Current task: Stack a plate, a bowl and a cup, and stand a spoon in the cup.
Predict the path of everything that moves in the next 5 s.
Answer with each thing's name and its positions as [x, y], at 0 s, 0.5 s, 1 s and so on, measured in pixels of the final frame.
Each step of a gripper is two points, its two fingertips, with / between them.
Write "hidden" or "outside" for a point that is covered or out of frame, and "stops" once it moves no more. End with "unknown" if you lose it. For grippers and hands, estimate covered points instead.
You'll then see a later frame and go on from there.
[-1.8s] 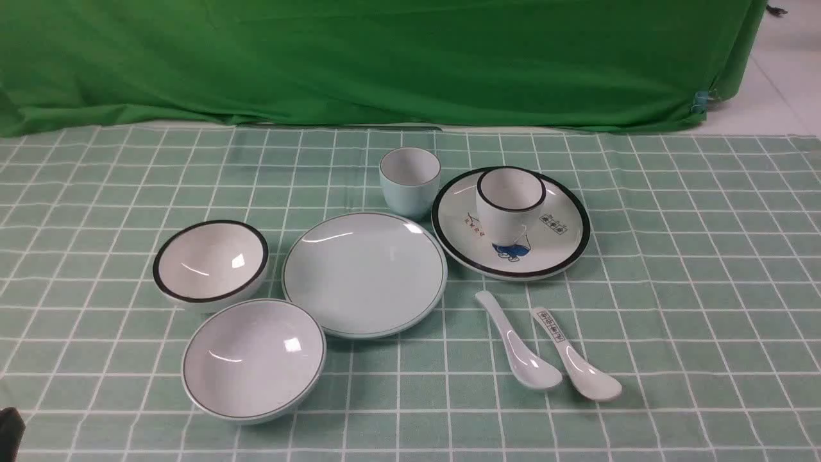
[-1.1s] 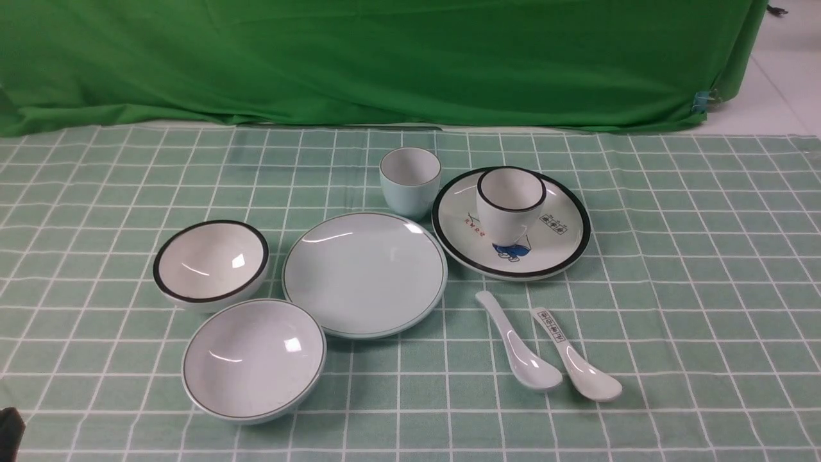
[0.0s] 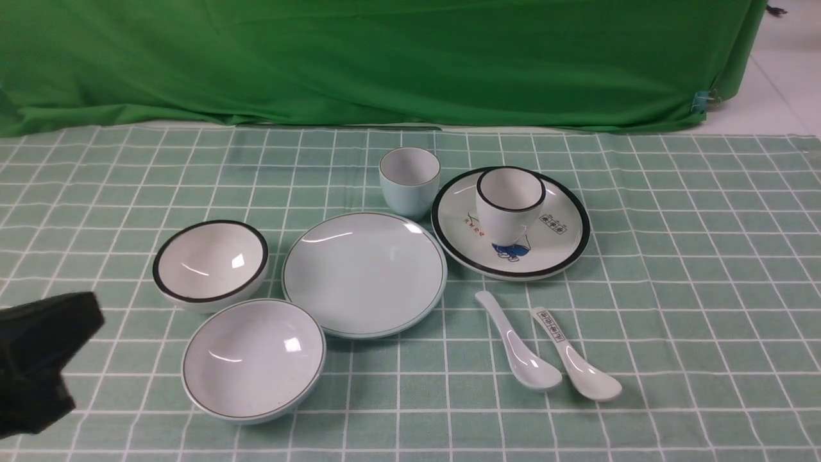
pale blue bowl: [254, 361] [254, 361] [254, 361] [254, 361] [254, 361] [264, 361] [338, 276] [365, 261] [367, 266] stops
robot's left gripper: [80, 313]/[82, 313] [282, 350]/[283, 351] [295, 399]/[296, 401] [291, 402]/[296, 408] [274, 380]/[298, 412] [290, 396]/[297, 406] [383, 273]/[384, 275] [391, 292]/[393, 296] [390, 280]/[417, 312] [423, 174]/[432, 187] [427, 153]/[443, 190]
robot's right gripper: outside outside outside [778, 380]/[796, 366] [755, 375]/[771, 361] [754, 379]/[770, 363] [753, 371]/[771, 354] [752, 372]/[771, 353] [748, 375]/[775, 352] [749, 383]/[776, 360] [751, 415]/[777, 393]

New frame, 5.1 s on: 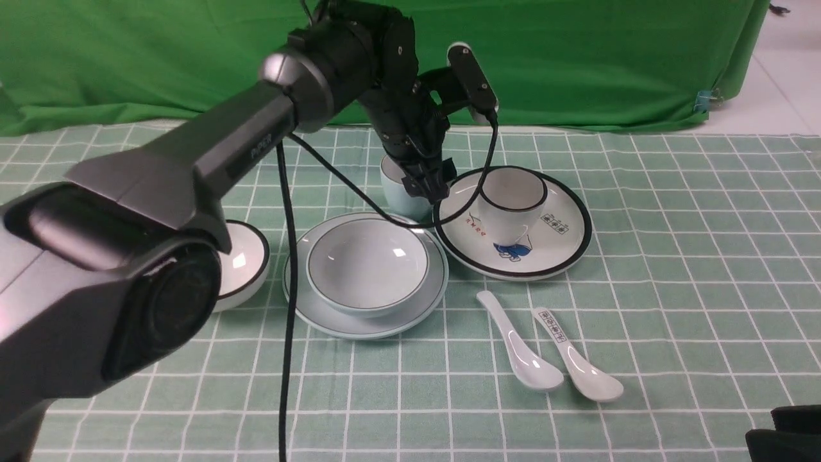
pale blue cup: [410, 182] hidden [367, 148] [354, 248] stops
plain pale ceramic spoon: [520, 344] [520, 344] [520, 344] [520, 344] [520, 344] [520, 344] [520, 344] [520, 344] [498, 316] [446, 245] [391, 190]
robot's left gripper: [427, 159]/[441, 194] [423, 194]/[424, 197] [394, 165]/[396, 168] [372, 258]/[373, 261] [374, 260]/[378, 270] [373, 200]/[400, 237] [257, 209]/[259, 211] [187, 306]/[188, 306] stops
robot's right gripper: [751, 415]/[777, 393] [751, 416]/[777, 395] [749, 407]/[775, 386] [745, 384]/[772, 362] [746, 393]/[774, 371] [674, 373]/[707, 348] [535, 294]/[569, 276] [482, 318]/[515, 301] [470, 324]/[499, 307] [478, 305]/[490, 297] [373, 137]/[390, 129]

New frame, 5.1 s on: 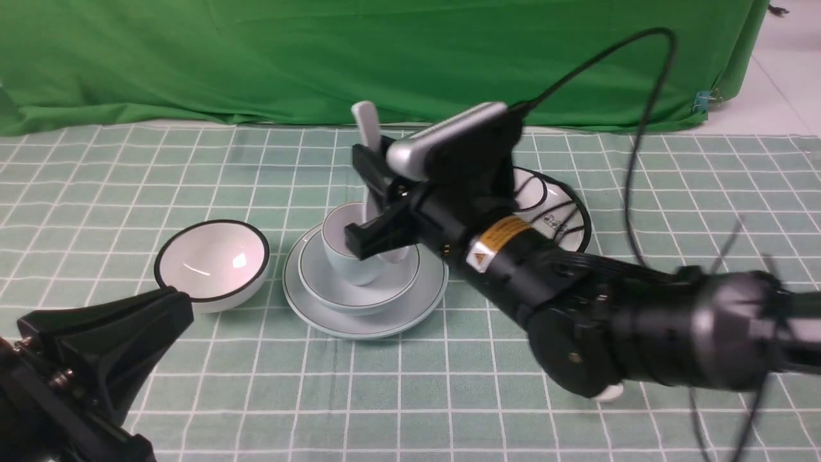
plain pale ceramic spoon: [380, 186] [350, 174] [350, 205] [353, 213] stops
robot's left gripper: [182, 306]/[183, 307] [189, 325]/[190, 326] [189, 328]/[191, 329] [183, 310]/[184, 311] [153, 288]/[154, 289] [116, 283]/[118, 284] [117, 283]/[118, 284] [117, 283]/[119, 285] [119, 287]/[120, 288] [119, 290]/[121, 291] [19, 398]/[21, 398]
robot's right gripper: [356, 139]/[373, 131] [322, 123]/[337, 116] [327, 167]/[342, 159] [324, 163]/[348, 151] [413, 151]/[440, 136] [601, 260]/[614, 250] [775, 261]/[777, 260] outside outside stops

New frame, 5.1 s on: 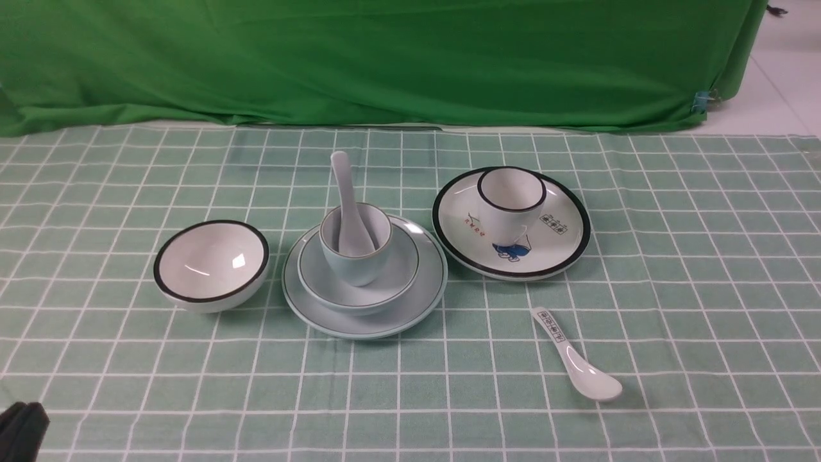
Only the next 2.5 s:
robot's left gripper: [27, 413]/[30, 413] [53, 434]/[55, 434] stops

